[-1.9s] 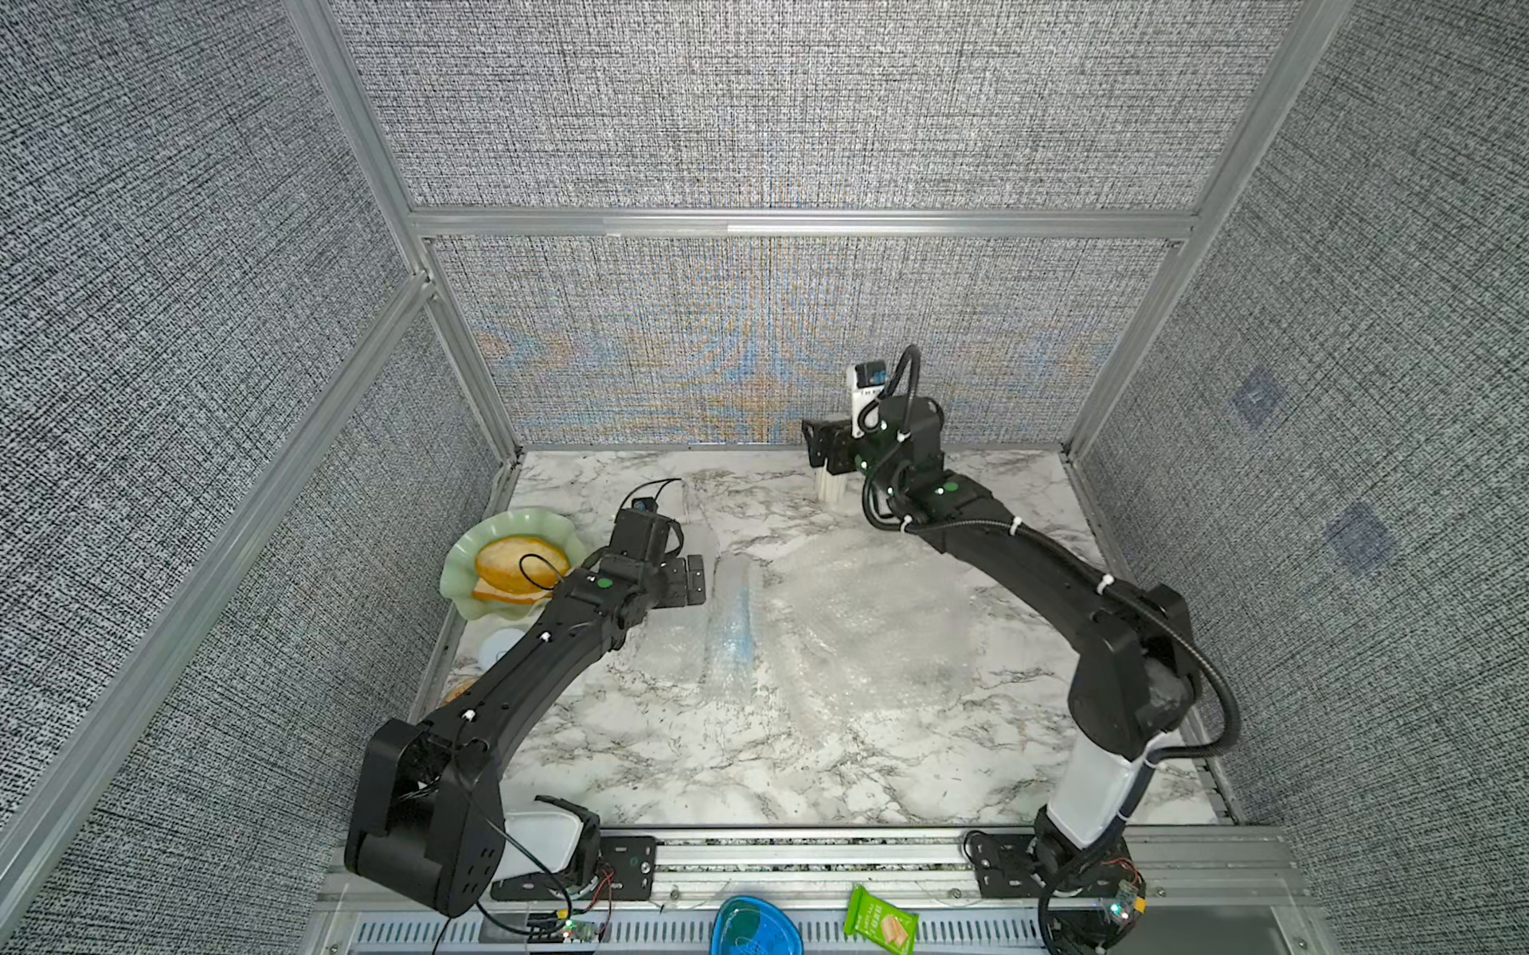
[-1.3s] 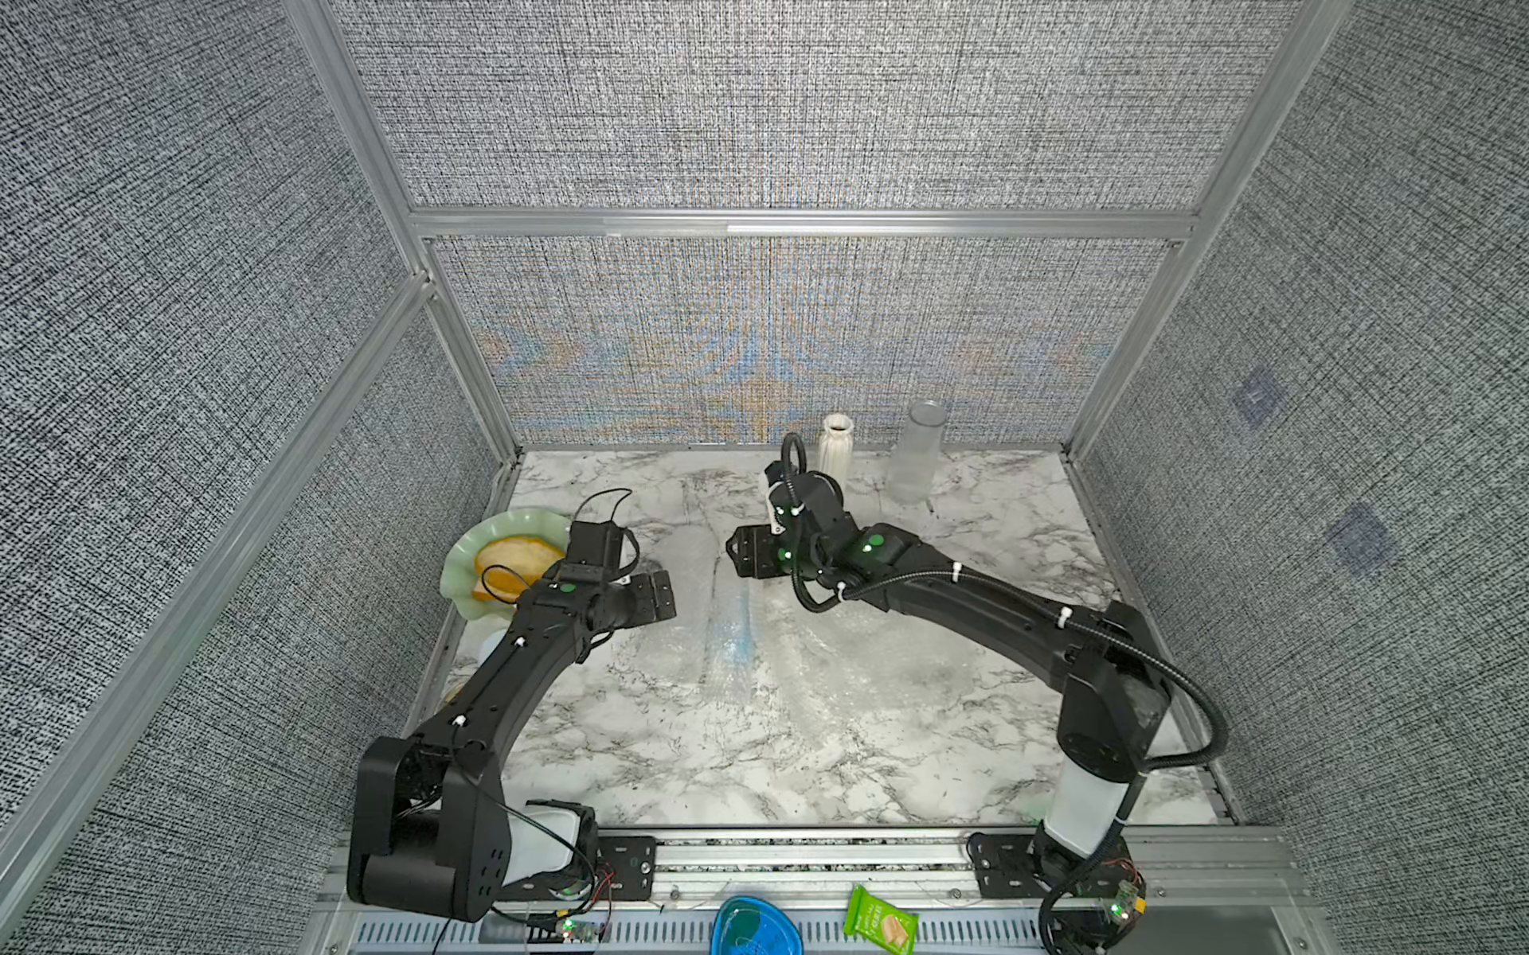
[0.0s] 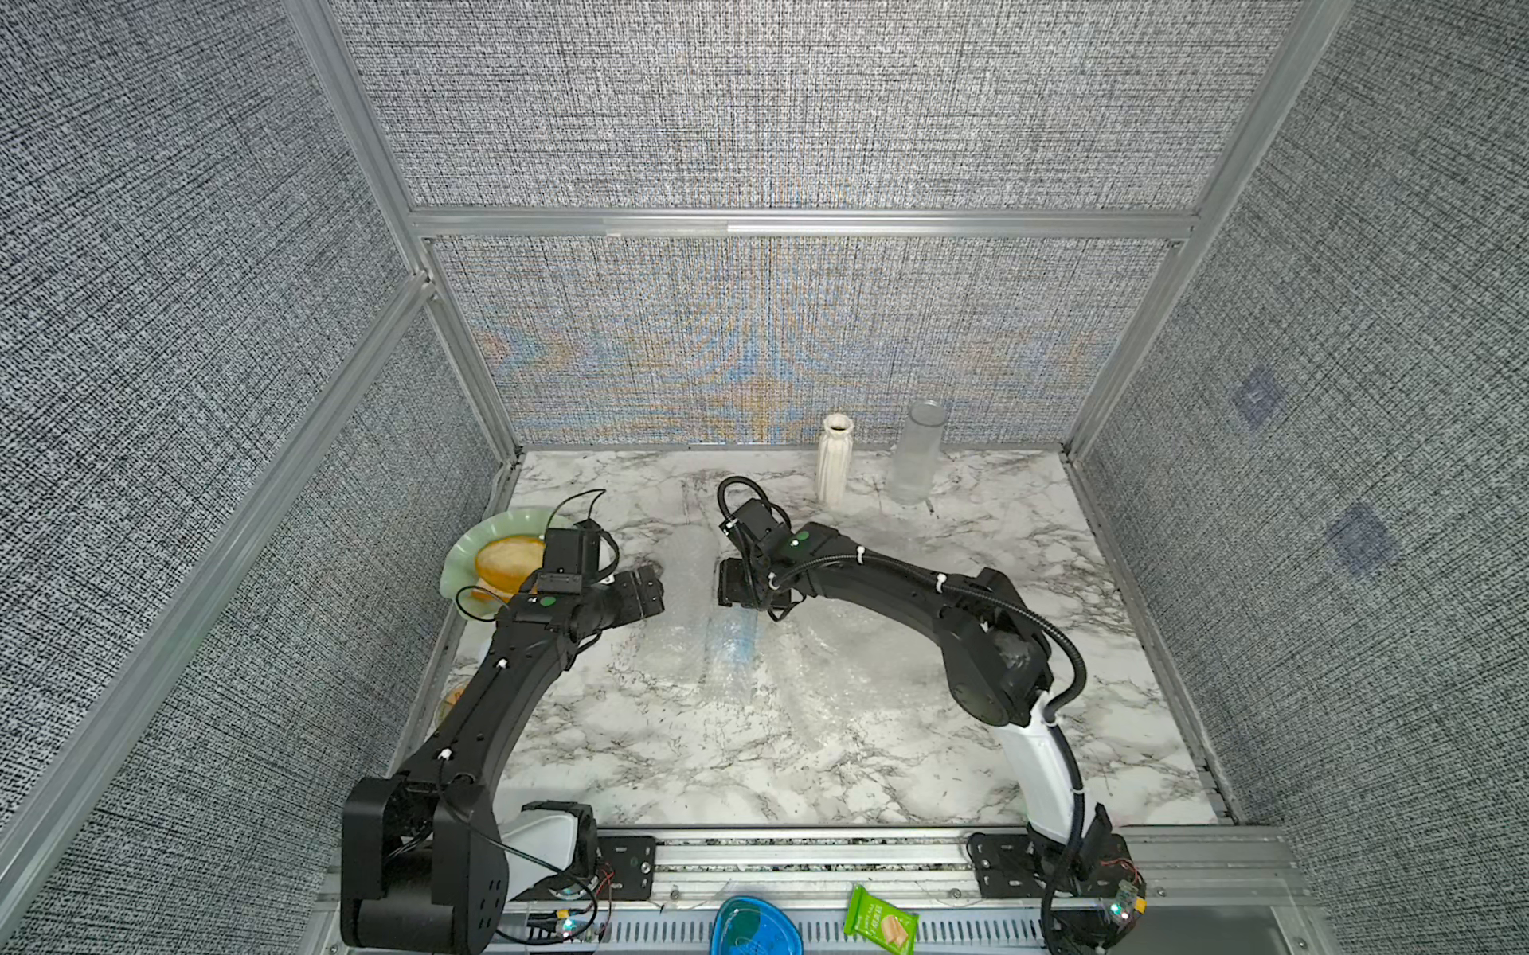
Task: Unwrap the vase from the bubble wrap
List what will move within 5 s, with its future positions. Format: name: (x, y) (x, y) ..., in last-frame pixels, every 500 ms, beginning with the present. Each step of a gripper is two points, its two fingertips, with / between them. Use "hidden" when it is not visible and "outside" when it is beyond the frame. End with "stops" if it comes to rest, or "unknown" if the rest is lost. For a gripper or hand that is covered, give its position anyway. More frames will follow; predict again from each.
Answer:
blue ribbed vase: (743, 633) (744, 626) (743, 603) (806, 599) (851, 620) (856, 643) (859, 652) (860, 647) (862, 638) (858, 637) (842, 643)
clear bubble wrap sheet: (736, 628) (741, 628) (742, 605) (805, 601) (849, 621) (853, 641) (856, 649) (860, 647) (864, 640) (861, 640) (844, 645)
left gripper: (657, 573)/(664, 609) (657, 570)/(664, 605) (657, 570)/(664, 605) (660, 572)/(667, 606) (680, 577)/(685, 604) (710, 583)/(711, 601) (724, 586)/(724, 599) stops
right gripper: (722, 599)/(757, 604) (712, 613)/(761, 617) (720, 579)/(760, 585) (790, 562)/(824, 572) (831, 579)/(870, 587) (826, 597)/(875, 603) (821, 621)/(876, 623) (824, 638)/(873, 637) (837, 629)/(873, 626) (837, 615)/(869, 614) (827, 620)/(855, 620)

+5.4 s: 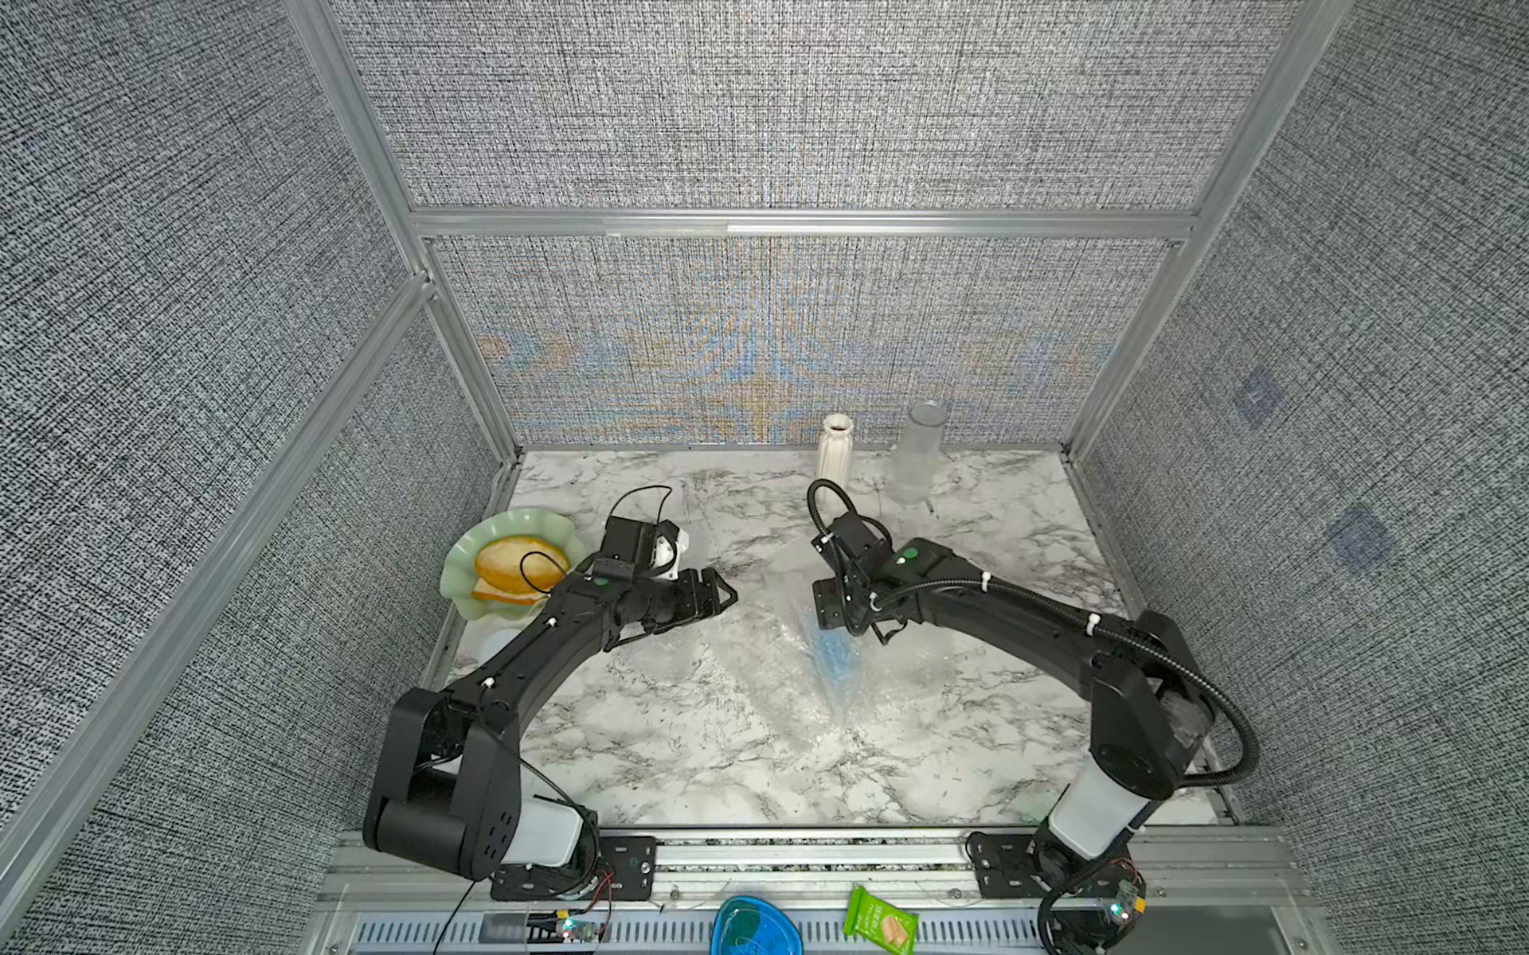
left gripper: (736, 590)/(736, 602) (741, 597)/(741, 608) (748, 602)/(748, 611) (753, 602)/(753, 611) (762, 612)/(762, 621) (793, 633)/(793, 642) (813, 649)/(813, 658) (827, 648)/(825, 658) (853, 630)/(853, 640) (889, 615)/(889, 624) (915, 585)/(915, 594)
right gripper: (819, 623)/(843, 626) (808, 649)/(828, 654) (815, 649)/(831, 654) (815, 652)/(834, 657) (803, 635)/(825, 643) (841, 583)/(846, 611) (865, 608)/(872, 637) (876, 614)/(881, 643) (889, 616)/(894, 646) (910, 615)/(917, 649) (920, 611)/(925, 649)

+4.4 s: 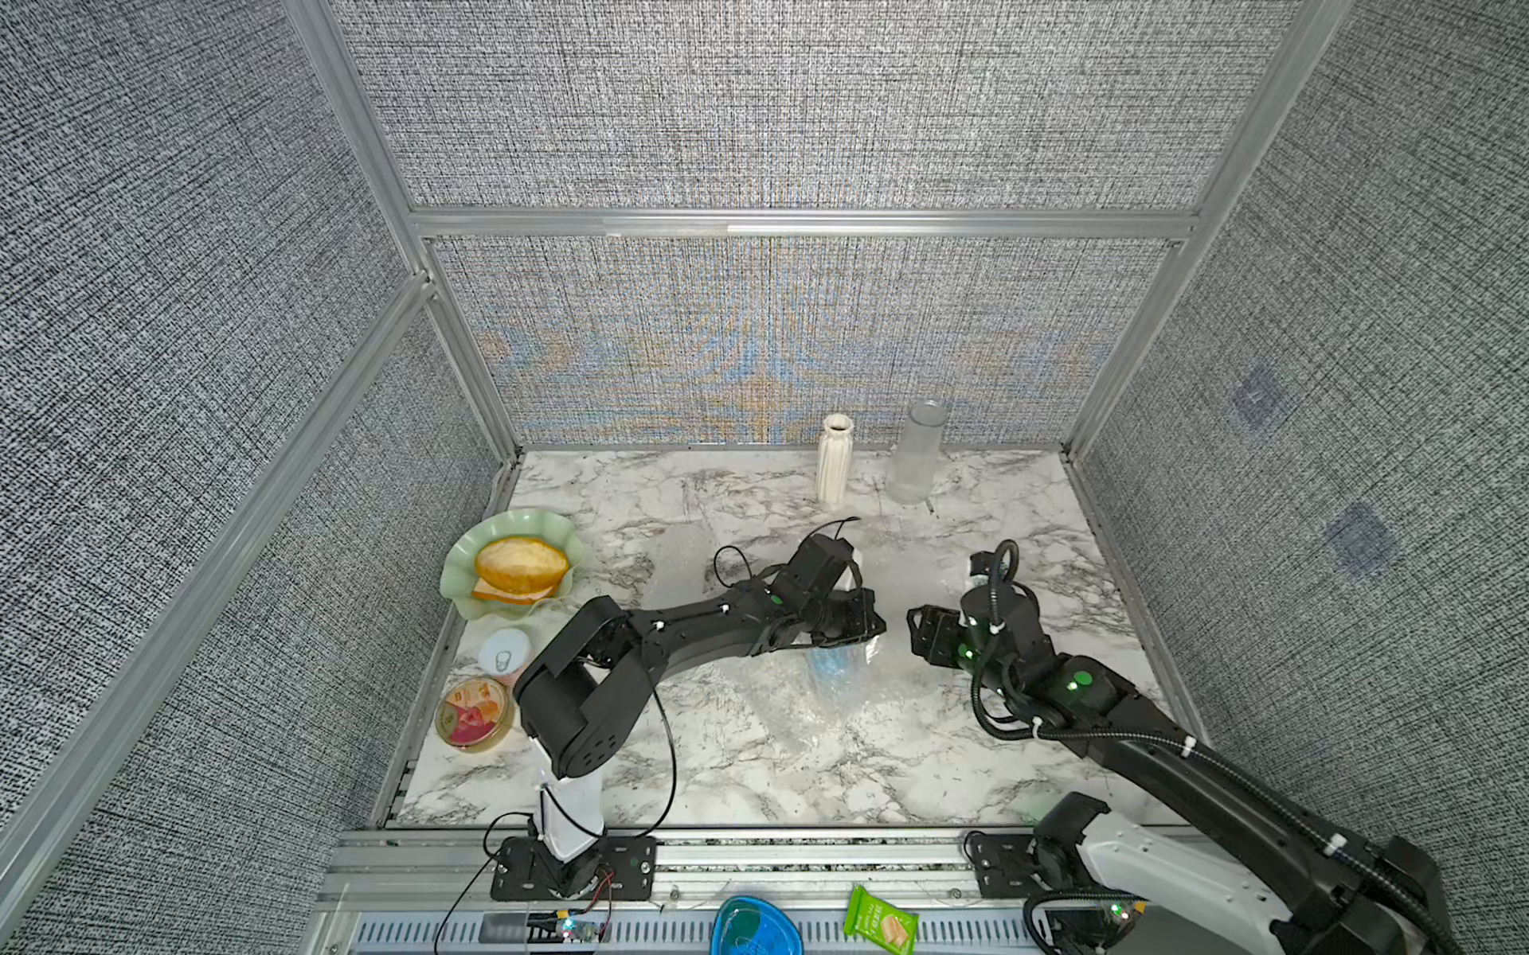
left gripper: (884, 621)/(884, 630) (910, 591)/(910, 600) (855, 594)/(855, 604) (810, 614)/(810, 623) (803, 609)/(803, 618) (835, 589)/(833, 598) (862, 562)/(860, 572) (854, 524)/(854, 535) (776, 540)/(775, 557) (750, 540)/(746, 574) (734, 528)/(731, 568)
right gripper: (908, 616)/(915, 649) (918, 612)/(923, 649) (905, 621)/(915, 659) (870, 633)/(884, 671) (872, 630)/(886, 671) (880, 629)/(893, 670) (886, 624)/(898, 665) (871, 608)/(885, 650) (814, 616)/(828, 644) (799, 630)/(811, 652) (780, 633)/(792, 657)

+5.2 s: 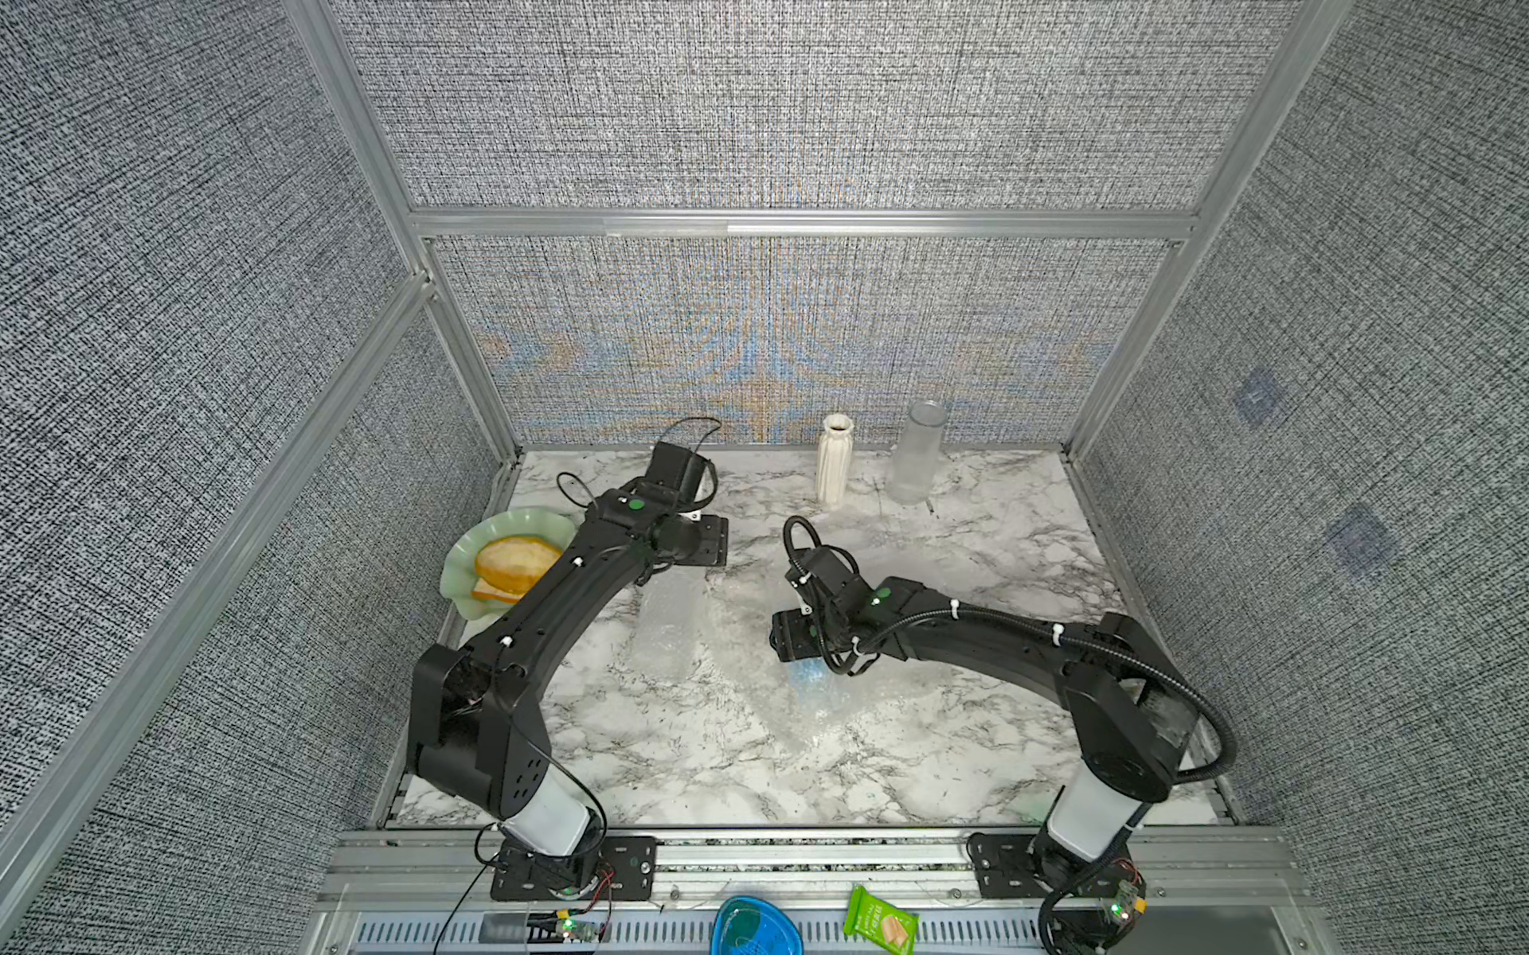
blue ribbed vase: (807, 652) (795, 653) (782, 655) (772, 657) (772, 657) (772, 657) (773, 652) (779, 650) (781, 638) (788, 621) hidden
clear bubble wrap sheet: (822, 652) (812, 653) (803, 655) (795, 657) (794, 657) (793, 657) (796, 650) (797, 643) stops
left gripper: (729, 523)/(726, 563) (720, 532)/(719, 563) (712, 542)/(711, 562) (706, 551)/(706, 563) (711, 562)/(711, 574) (717, 573)/(717, 585) stops
right gripper: (772, 633)/(784, 659) (769, 628)/(784, 648) (767, 624)/(784, 637) (763, 621)/(785, 628) (755, 622)/(790, 628) (748, 623)/(796, 628) (754, 618)/(794, 623) (757, 622)/(797, 626) (761, 633)/(795, 633) (787, 613)/(816, 613) (851, 549)/(882, 552)

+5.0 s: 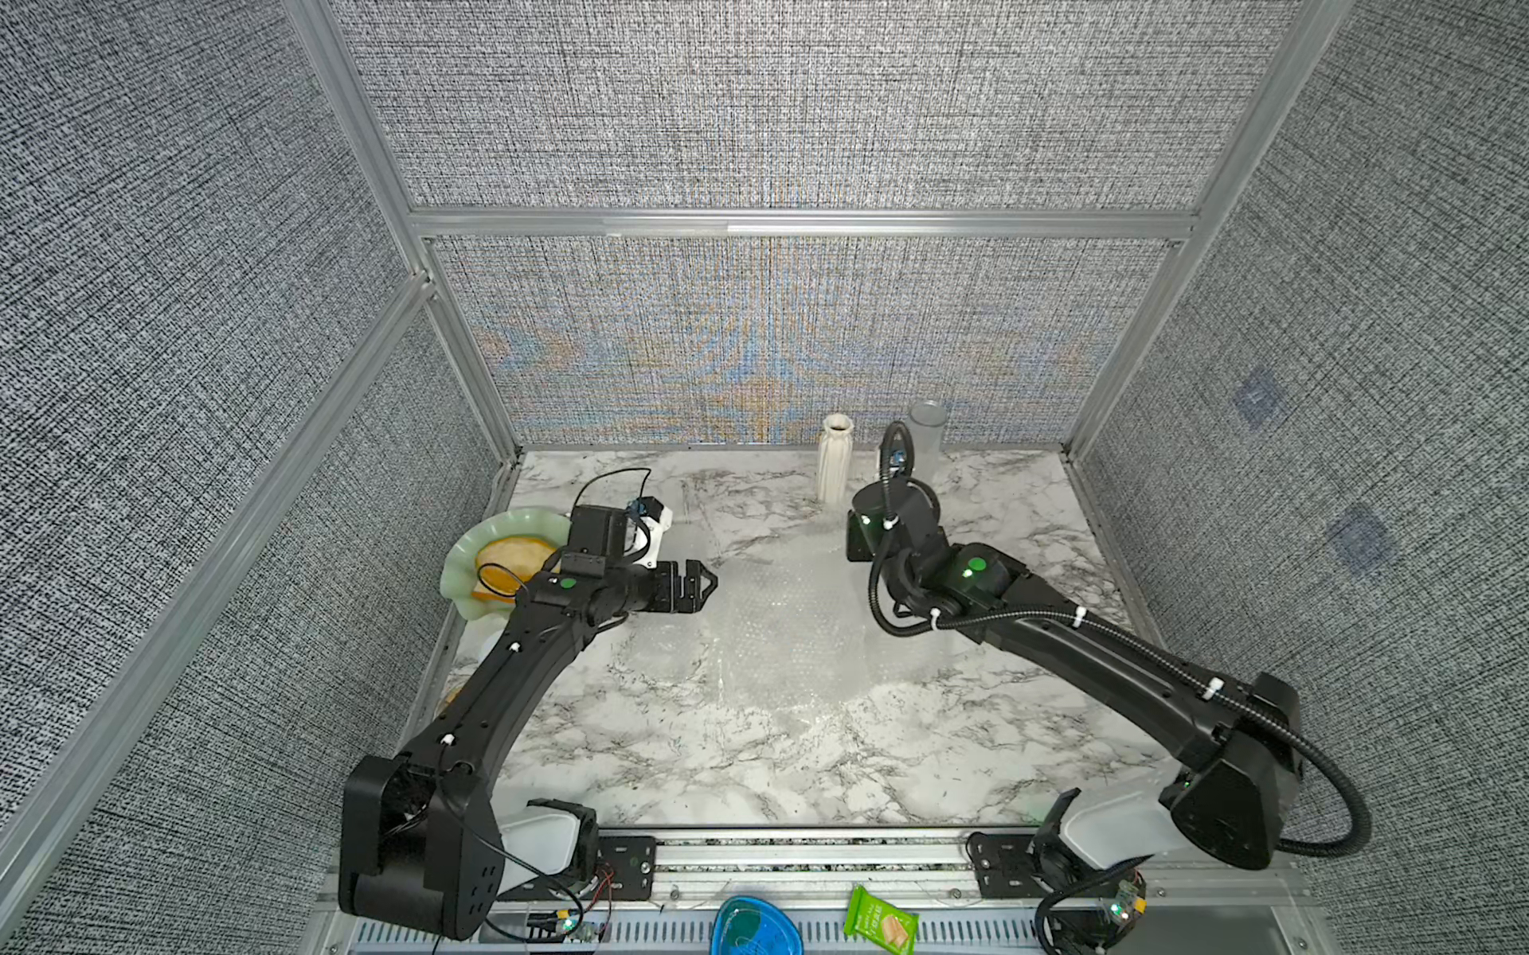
left gripper: (717, 575)/(717, 587) (722, 580)/(722, 590) (713, 573)/(711, 585) (706, 568)/(704, 583) (703, 567)/(701, 583) (700, 566)/(698, 583) (697, 562)/(695, 584) (692, 555)/(690, 584) (695, 550)/(694, 586) stops
right gripper: (851, 549)/(882, 552) (934, 518)/(965, 520) (945, 505)/(976, 506) (951, 491)/(982, 493) (951, 478)/(983, 484) (951, 466)/(984, 475) (954, 447)/(981, 467) (919, 482)/(935, 510) (864, 535)/(871, 570) (843, 563)/(855, 596) (840, 561)/(853, 594)

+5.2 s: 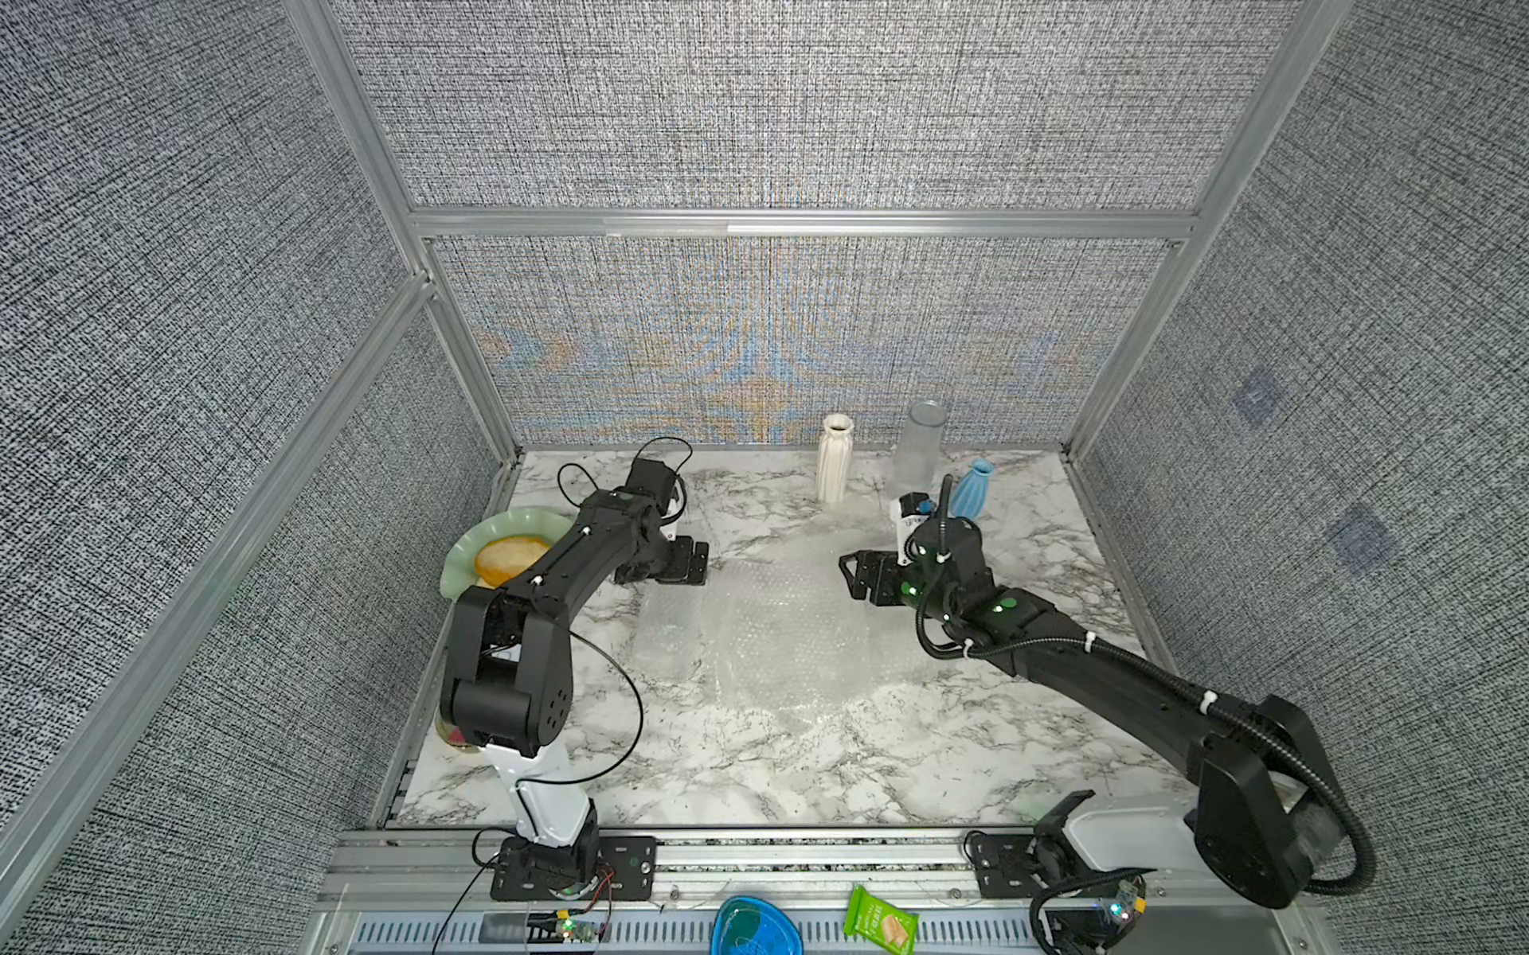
left gripper: (710, 547)/(705, 583) (711, 562)/(705, 596) (708, 552)/(703, 586) (705, 549)/(699, 584) (707, 570)/(701, 606) (706, 579)/(702, 614) (702, 571)/(699, 607) (697, 567)/(695, 603) (692, 566)/(691, 602) (688, 559)/(689, 596) (684, 549)/(686, 587)
right gripper: (839, 561)/(853, 594) (840, 561)/(853, 596) (839, 563)/(853, 597) (829, 567)/(843, 603) (775, 587)/(789, 617) (764, 611)/(775, 636) (775, 609)/(783, 639) (779, 609)/(786, 640) (780, 607)/(787, 638) (784, 594)/(792, 625) (788, 572)/(799, 604)

